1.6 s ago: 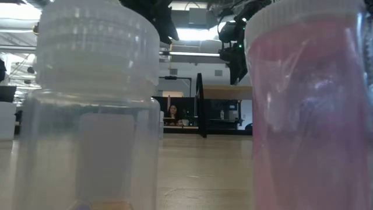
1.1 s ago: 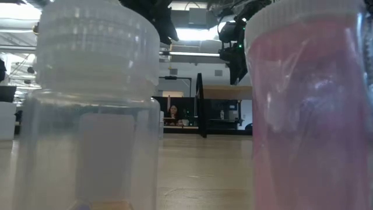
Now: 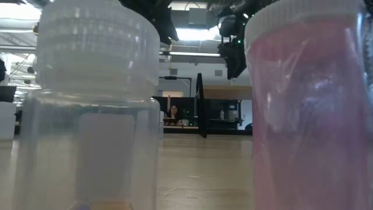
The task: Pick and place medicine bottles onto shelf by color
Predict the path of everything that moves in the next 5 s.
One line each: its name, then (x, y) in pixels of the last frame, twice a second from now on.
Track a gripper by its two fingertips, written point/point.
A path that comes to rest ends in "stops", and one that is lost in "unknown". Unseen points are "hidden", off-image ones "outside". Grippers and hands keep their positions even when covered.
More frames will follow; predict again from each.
left gripper: (171, 45)/(178, 41) (170, 45)/(177, 41) (169, 45)/(176, 41) (155, 40)/(164, 37) (135, 36)/(147, 34) (114, 45)/(128, 43) (106, 59)/(123, 58) (105, 73)/(123, 72) (109, 88)/(127, 87) (117, 103)/(134, 102) (130, 114)/(144, 113)
right gripper: (228, 79)/(236, 78) (243, 70)/(251, 69) (257, 60)/(266, 60) (264, 54)/(274, 54) (267, 50)/(279, 50) (263, 51)/(276, 51) (259, 53)/(272, 53) (258, 54)/(271, 54) stops

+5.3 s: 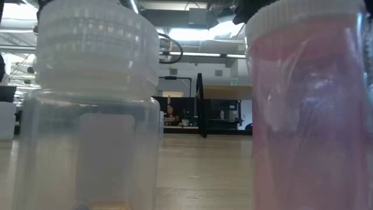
left gripper: (135, 119)/(149, 117) (140, 119)/(151, 117) (145, 119)/(154, 117) (143, 114)/(154, 112) (142, 115)/(153, 113) (142, 110)/(153, 108) (144, 100)/(155, 98) (143, 100)/(155, 98) (144, 111)/(155, 109) (143, 120)/(154, 118) (142, 121)/(153, 118)
right gripper: (256, 55)/(270, 55) (256, 55)/(270, 55) (256, 55)/(270, 55) (257, 54)/(271, 54) (266, 46)/(279, 46) stops

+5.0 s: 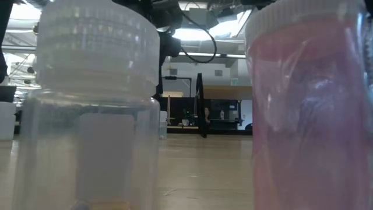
small clear bottle with white cap: (160, 125) (160, 125) (160, 125) (160, 125) (160, 125) (160, 125) (159, 125) (159, 125) (158, 124) (156, 83) (167, 33)
left gripper: (142, 121)/(153, 118) (142, 121)/(153, 119) (143, 122)/(154, 120) (154, 123)/(152, 122) (161, 123)/(150, 122) (161, 123)/(150, 122) (161, 123)/(151, 123) (161, 124)/(152, 123) (161, 125)/(153, 124) (159, 83)/(151, 82) (165, 34)/(173, 33)

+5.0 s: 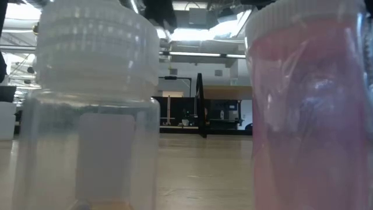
small clear bottle with white cap: (167, 33) (187, 33) (206, 34) (219, 38) (226, 55) (229, 91) (229, 109) (231, 124) (230, 127) stops
left gripper: (165, 34)/(173, 33) (184, 34)/(191, 32) (204, 33)/(210, 30) (217, 38)/(223, 34) (225, 55)/(229, 50) (233, 88)/(226, 87) (234, 105)/(227, 103) (235, 122)/(229, 118) (235, 125)/(229, 121) (235, 128)/(228, 122) (237, 126)/(224, 120)

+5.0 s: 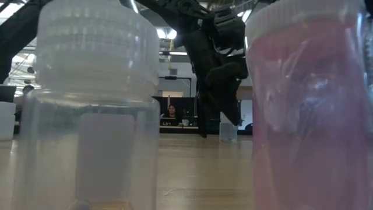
left gripper: (237, 126)/(224, 120) (229, 92)/(221, 99) (195, 51)/(200, 40) (181, 35)/(188, 23) (172, 25)/(180, 14) (170, 27)/(178, 16) stops
right gripper: (268, 44)/(282, 44) (268, 44)/(282, 44) (268, 44)/(282, 44) (268, 44)/(282, 44) (266, 44)/(279, 44) (256, 44)/(270, 44) (243, 47)/(257, 46) (241, 51)/(255, 50) (235, 69)/(250, 66) (227, 99)/(241, 94) (222, 109)/(232, 106)

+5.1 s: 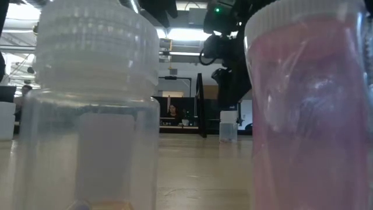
small clear bottle with white cap: (228, 127) (228, 127) (229, 126) (229, 125) (230, 103) (234, 50) (231, 36) (223, 49) (219, 62) (219, 71) (219, 74)
left gripper: (168, 27)/(176, 18) (168, 27)/(176, 18) (168, 27)/(176, 18) (168, 27)/(176, 18) (168, 28)/(176, 18) (168, 28)/(176, 19) (166, 30)/(176, 23) (163, 34)/(176, 29) (162, 35)/(176, 32) (161, 34)/(176, 32) (160, 30)/(177, 30)
right gripper: (221, 110)/(231, 107) (233, 124)/(225, 120) (232, 126)/(225, 121) (230, 127)/(225, 122) (230, 107)/(229, 102) (231, 53)/(236, 50) (227, 39)/(235, 37) (219, 51)/(227, 49) (214, 65)/(223, 63) (214, 77)/(223, 75) (214, 82)/(223, 80)

